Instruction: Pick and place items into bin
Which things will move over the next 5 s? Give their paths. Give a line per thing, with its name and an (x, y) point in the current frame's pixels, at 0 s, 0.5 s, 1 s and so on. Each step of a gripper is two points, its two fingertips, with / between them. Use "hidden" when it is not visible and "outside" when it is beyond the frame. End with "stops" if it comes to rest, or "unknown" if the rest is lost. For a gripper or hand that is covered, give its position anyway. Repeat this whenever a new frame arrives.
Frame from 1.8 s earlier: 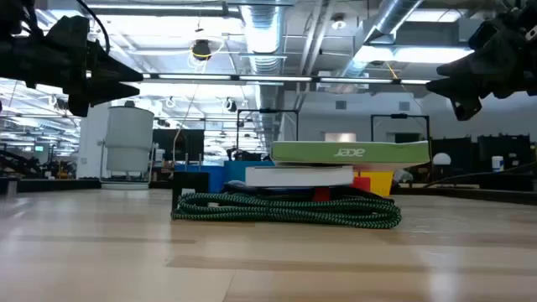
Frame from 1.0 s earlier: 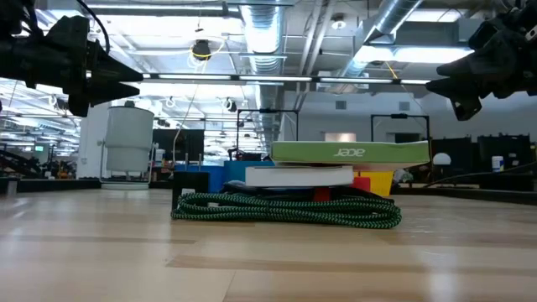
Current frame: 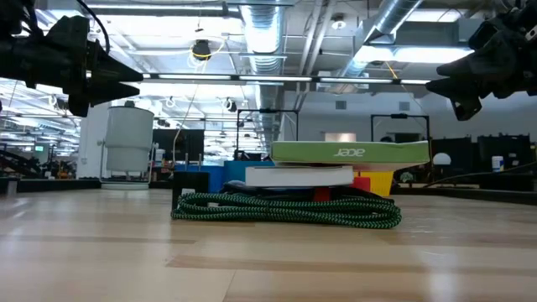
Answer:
robot's right gripper: (436, 75)/(426, 89) (436, 75)/(426, 89) (436, 75)/(426, 89) (436, 75)/(426, 89) (436, 75)/(426, 89) (435, 76)/(425, 89) (431, 66)/(422, 81) (432, 60)/(432, 83) (450, 80)/(455, 106) (463, 105)/(472, 134) (450, 111)/(462, 142)

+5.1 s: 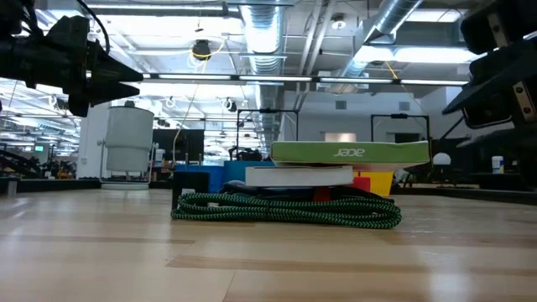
robot's right gripper: (446, 118)/(459, 150) (431, 141)/(448, 175) (405, 135)/(427, 183) (389, 123)/(409, 171) (387, 132)/(409, 179) (389, 129)/(410, 177) (387, 128)/(408, 176) (383, 131)/(404, 179) (384, 131)/(406, 179) (381, 130)/(403, 179) (376, 133)/(397, 180)

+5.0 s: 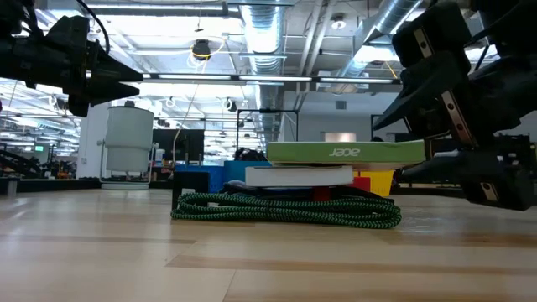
green Acer box: (346, 154) (344, 156) (342, 157) (344, 154) (332, 106) (326, 70) (333, 69) (340, 68) (351, 87) (362, 113) (371, 133)
robot's right gripper: (376, 133)/(397, 180) (384, 145)/(394, 169) (387, 150)/(393, 163) (388, 148)/(394, 160) (386, 121)/(390, 134) (334, 36)/(333, 48) (315, 25)/(314, 32) (340, 53)/(341, 57) (363, 102)/(366, 104) (384, 116)/(389, 117) (382, 134)/(387, 135)

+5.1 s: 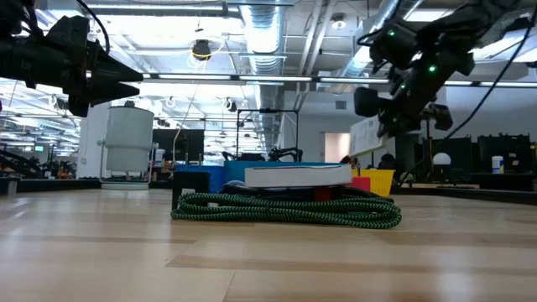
green Acer box: (368, 136) (360, 147) (363, 154) (367, 157) (370, 158) (370, 159) (370, 159) (370, 159) (370, 175) hidden hidden
robot's right gripper: (379, 136)/(384, 137) (370, 146)/(375, 146) (371, 153)/(376, 154) (369, 153)/(377, 154) (369, 153)/(378, 154) (369, 153)/(378, 154) (367, 155)/(376, 156) (367, 156)/(375, 157) (351, 142)/(360, 143) (349, 143)/(357, 144) (322, 130)/(327, 136)

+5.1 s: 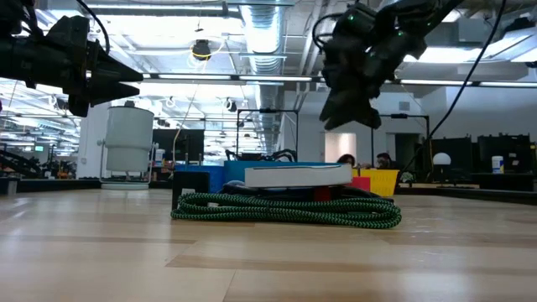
robot's left gripper: (139, 91)/(142, 80) (139, 91)/(142, 80) (139, 91)/(142, 80) (139, 91)/(142, 80) (139, 91)/(142, 80) (139, 93)/(143, 74) (139, 94)/(143, 73) (139, 98)/(142, 74) (147, 123)/(156, 99) (167, 141)/(176, 116) (185, 153)/(194, 127)
robot's right gripper: (322, 120)/(326, 127) (354, 26)/(353, 38) (390, 16)/(390, 29) (409, 38)/(408, 52) (407, 44)/(408, 56) stops

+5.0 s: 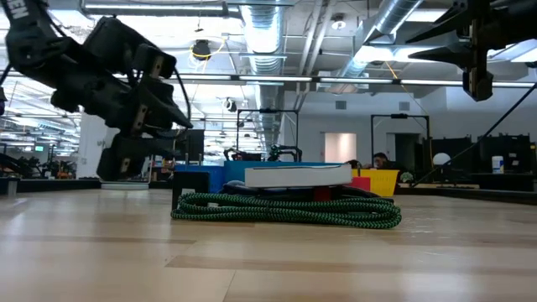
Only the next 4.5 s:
robot's left gripper: (185, 153)/(194, 127) (202, 169)/(213, 144) (212, 188)/(226, 165) (223, 185)/(236, 163) (232, 183)/(244, 162) (236, 180)/(249, 159) (236, 187)/(250, 166) (247, 197)/(262, 176) (253, 192)/(267, 171) (255, 189)/(269, 168)

